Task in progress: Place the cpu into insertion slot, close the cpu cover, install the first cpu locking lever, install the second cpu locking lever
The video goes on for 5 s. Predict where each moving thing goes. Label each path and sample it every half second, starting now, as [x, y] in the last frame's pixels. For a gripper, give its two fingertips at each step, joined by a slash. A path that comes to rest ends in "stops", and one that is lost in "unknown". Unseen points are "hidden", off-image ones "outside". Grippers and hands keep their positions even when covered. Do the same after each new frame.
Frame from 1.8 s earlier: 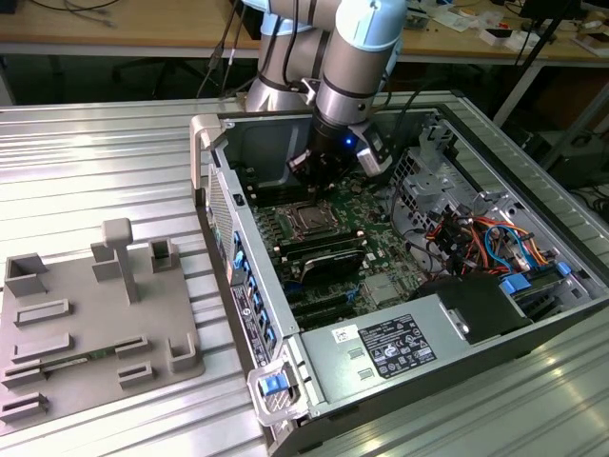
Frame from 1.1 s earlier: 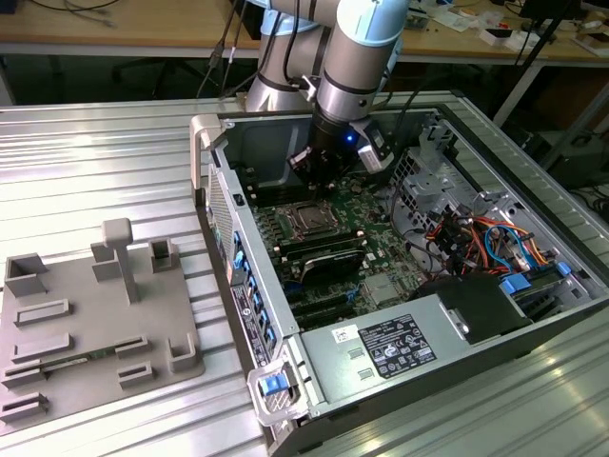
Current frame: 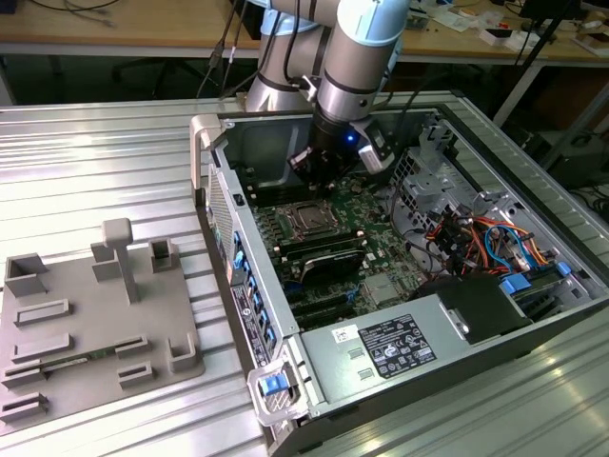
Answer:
gripper: [320, 190]/[317, 190] [320, 191]/[318, 191] [320, 191]/[318, 191] [322, 190]/[320, 191] [323, 191]/[320, 192] [324, 193]/[322, 193] [326, 196]/[323, 197] [329, 200]/[326, 201] [335, 200]/[332, 201] [338, 199]/[335, 200] [340, 199]/[338, 199]

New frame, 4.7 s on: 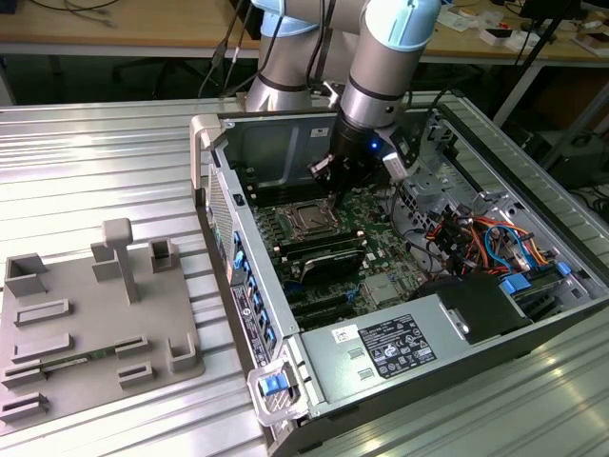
gripper: [339, 198]/[336, 199] [342, 201]/[339, 202] [347, 210]/[344, 211] [346, 210]/[346, 211] [347, 212]/[347, 212] [347, 212]/[347, 212] [348, 214]/[348, 214] [342, 217]/[341, 217] [342, 219]/[342, 219] stops

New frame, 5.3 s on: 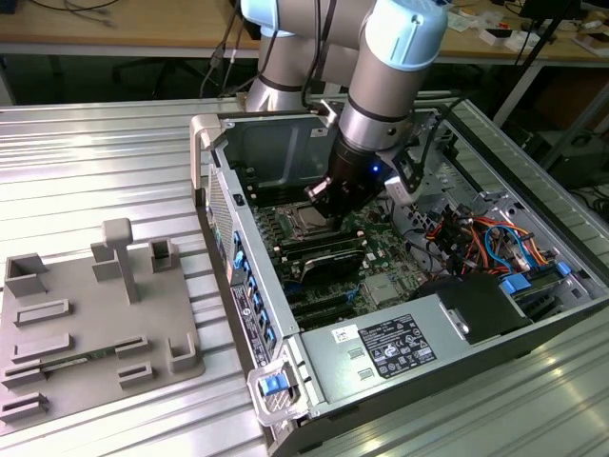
gripper: [337, 222]/[336, 222] [331, 223]/[331, 223] [325, 224]/[325, 225] [319, 226]/[319, 226] [313, 228]/[313, 228] [308, 229]/[307, 229] stops

